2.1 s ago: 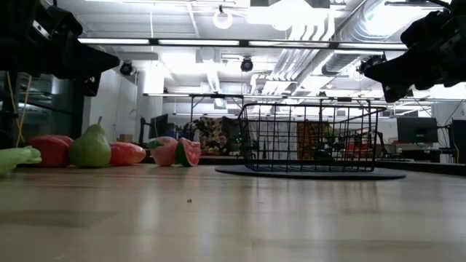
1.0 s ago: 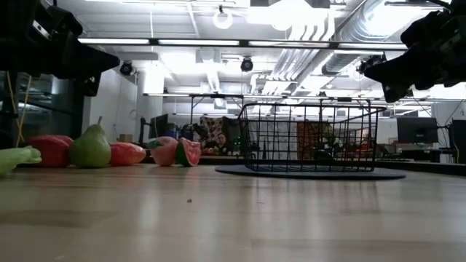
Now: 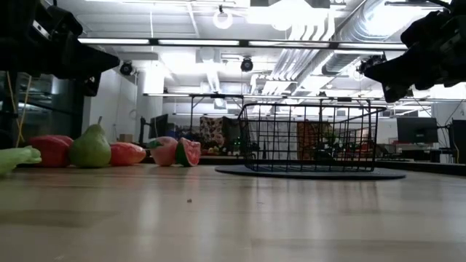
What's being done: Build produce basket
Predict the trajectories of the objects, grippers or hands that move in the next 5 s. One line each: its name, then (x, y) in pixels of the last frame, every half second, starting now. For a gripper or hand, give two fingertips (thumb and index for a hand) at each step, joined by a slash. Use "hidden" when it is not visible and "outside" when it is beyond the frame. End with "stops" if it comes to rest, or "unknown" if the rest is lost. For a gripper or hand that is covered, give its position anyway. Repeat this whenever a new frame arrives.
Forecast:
green pear: (90, 146) (90, 146) (90, 146) (90, 146) (90, 146) (90, 146) (117, 116) (151, 78) (184, 40) (229, 8) (255, 16)
robot's left gripper: (127, 65)/(127, 65) (125, 32)/(125, 32) (139, 36)/(140, 27) (106, 76)/(121, 69) (85, 109)/(110, 109) (88, 126)/(113, 128) (88, 136)/(107, 138) (101, 127)/(108, 126) (171, 38)/(175, 32) outside (237, 8)/(239, 1)
robot's right gripper: (364, 75)/(364, 75) (364, 75)/(364, 75) (364, 75)/(364, 75) (364, 75)/(364, 75) (364, 75)/(364, 75) (364, 75)/(364, 75) (364, 75)/(364, 75) (364, 75)/(364, 75) (364, 75)/(364, 75) (363, 74)/(363, 74) outside

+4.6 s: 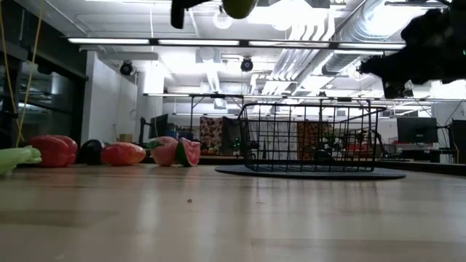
green pear: (239, 2) (259, 20) (275, 37) (284, 52) (288, 62) (286, 65) (314, 76) (318, 76) (321, 89) (319, 137) (321, 145)
robot's left gripper: outside (241, 10)/(243, 2) (264, 32)/(267, 27) (274, 49)/(276, 45) (273, 52)/(276, 48) (273, 49)/(277, 44) (255, 38)/(261, 28) (209, 3)/outside outside stops
robot's right gripper: (360, 64)/(360, 64) (367, 0)/(366, 0) (330, 15)/(332, 35) (297, 29)/(300, 46) (280, 51)/(278, 66) (281, 54)/(280, 65) (307, 65)/(305, 71) (323, 45)/(324, 54) (310, 85)/(318, 90) (306, 130)/(319, 131) (309, 137)/(324, 138)

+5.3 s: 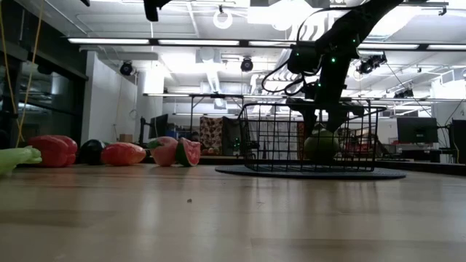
green pear: (322, 145) (331, 149) stops
watermelon slice: (188, 152) (188, 152) (188, 152) (188, 152) (188, 152) (188, 152) (188, 152) (188, 152) (191, 152) (214, 77) (253, 56)
robot's left gripper: outside outside outside outside (188, 3)/outside (188, 65)/(198, 56) (180, 140)/(194, 137) (179, 147)/(193, 146) (185, 145)/(187, 145) (198, 59)/(200, 58) (257, 52)/(260, 51)
robot's right gripper: (309, 137)/(324, 138) (307, 137)/(333, 137) (299, 86)/(320, 97) (321, 32)/(328, 53) outside/(310, 9) outside/(306, 16) outside/(304, 23) outside/(304, 23) outside/(303, 22) outside/(300, 12) outside

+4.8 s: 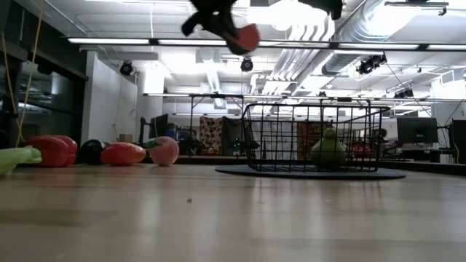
watermelon slice: (242, 39) (268, 81) (276, 110) (274, 130) (297, 156) (311, 160) stops
robot's left gripper: (234, 40)/(236, 39) (274, 83)/(277, 81) (266, 104)/(270, 102) (259, 108)/(268, 104) (253, 109)/(267, 102) (234, 25)/(244, 15) outside outside stops
robot's right gripper: outside outside outside outside outside outside outside outside outside outside/(314, 5) outside/(447, 36)

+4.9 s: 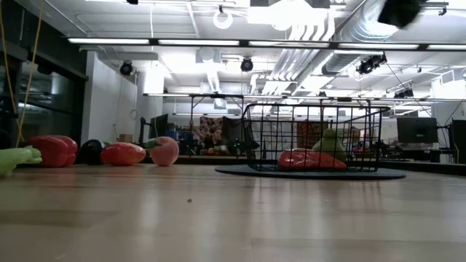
red dragon fruit: hidden hidden hidden hidden (465, 109) hidden (293, 48) (291, 73) (287, 116) (287, 144) (291, 148)
human hand: outside outside outside outside outside outside outside outside outside (452, 156)/(444, 161) (463, 147)/(460, 158)
robot's right gripper: outside/(410, 29) outside outside outside outside outside (328, 21)/(328, 21) (318, 104)/(318, 104) (310, 132)/(310, 132) (307, 121)/(304, 117) (298, 59)/(303, 70)

